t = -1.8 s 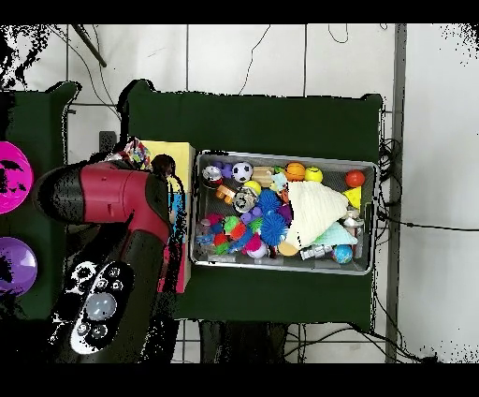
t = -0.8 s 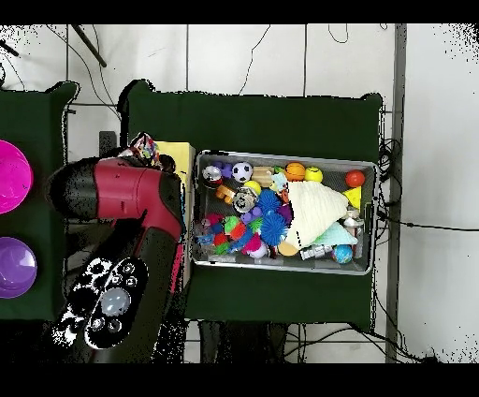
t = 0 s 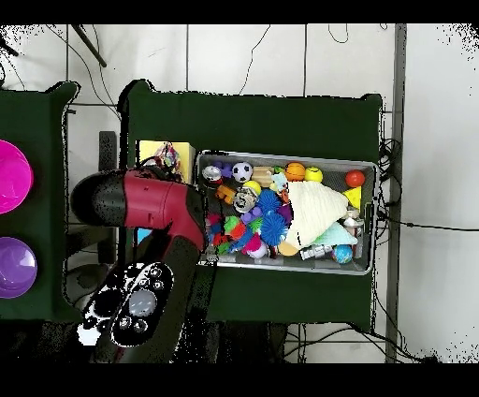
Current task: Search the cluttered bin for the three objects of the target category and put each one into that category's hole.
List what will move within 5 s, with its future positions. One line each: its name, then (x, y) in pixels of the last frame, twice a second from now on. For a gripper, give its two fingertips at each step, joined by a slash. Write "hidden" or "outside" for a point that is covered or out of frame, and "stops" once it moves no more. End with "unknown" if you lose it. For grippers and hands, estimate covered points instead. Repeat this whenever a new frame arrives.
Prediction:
multicolored spotted cloth: (168, 162) (177, 168) (170, 171) (155, 173) (150, 175) (151, 176) (154, 178) (154, 177) (154, 175) (154, 175) (153, 166)
gripper: (179, 172)/(179, 172) (187, 178)/(187, 178) (179, 181)/(179, 181) (164, 182)/(164, 182) (159, 186)/(159, 186) (161, 187)/(161, 187) (164, 190)/(164, 190) (164, 189)/(164, 189) (164, 188)/(164, 188) (163, 187)/(163, 187) (162, 177)/(162, 177)

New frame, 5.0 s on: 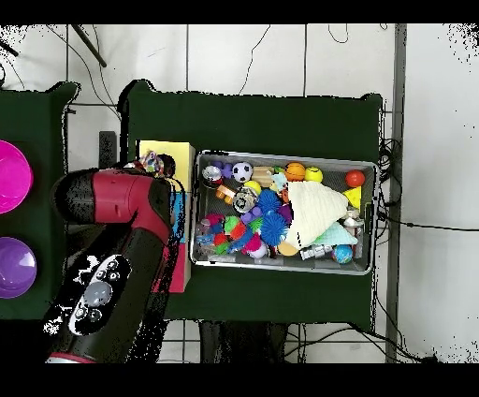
multicolored spotted cloth: (153, 166) (156, 155) (156, 161) (153, 160) (154, 160) (159, 162) (162, 163) (163, 163) (166, 164) (169, 166) (166, 169)
gripper: (162, 177)/(162, 177) (166, 161)/(166, 161) (165, 167)/(165, 167) (161, 164)/(161, 164) (163, 165)/(163, 165) (168, 167)/(168, 167) (171, 170)/(171, 170) (172, 170)/(172, 170) (175, 170)/(175, 170) (177, 174)/(177, 174) (174, 174)/(174, 174)

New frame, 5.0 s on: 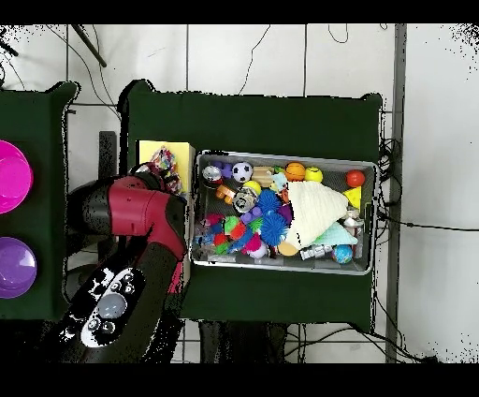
multicolored spotted cloth: (166, 169) (151, 169) (130, 164) (125, 158) (127, 158) (122, 161) (109, 170) (98, 175) (107, 171) (119, 171) (129, 172)
gripper: (174, 174)/(174, 174) (162, 176)/(162, 176) (139, 170)/(139, 170) (135, 163)/(135, 163) (139, 166)/(139, 166) (134, 167)/(134, 167) (116, 181)/(116, 181) (105, 182)/(105, 182) (114, 180)/(114, 180) (129, 181)/(129, 181) (134, 182)/(134, 182)

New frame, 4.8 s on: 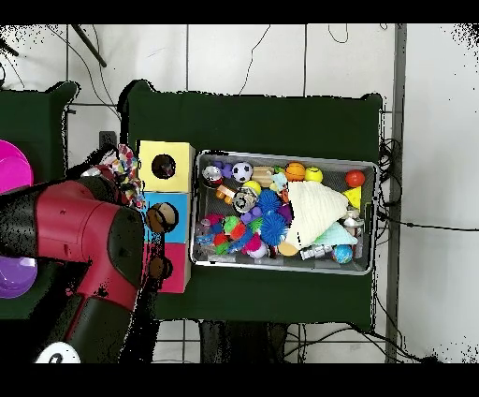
multicolored spotted cloth: (126, 173) (134, 169) (143, 165) (156, 157) (170, 151) (182, 150) (182, 153) (173, 157) (159, 161) (155, 162) (160, 161)
gripper: (133, 182)/(133, 182) (139, 179)/(139, 179) (151, 170)/(151, 170) (163, 164)/(163, 164) (177, 154)/(177, 154) (193, 154)/(193, 154) (192, 160)/(192, 160) (181, 162)/(181, 162) (163, 167)/(163, 167) (162, 168)/(162, 168) (167, 166)/(167, 166)

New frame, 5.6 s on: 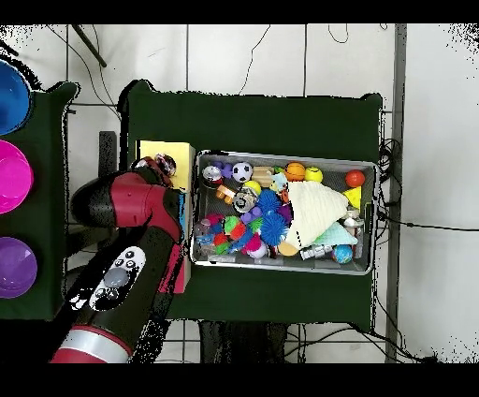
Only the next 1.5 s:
blue plastic bowl: (1, 97) (15, 93) (32, 94) (52, 100)
gripper: (172, 166)/(172, 166) (174, 156)/(174, 156) stops

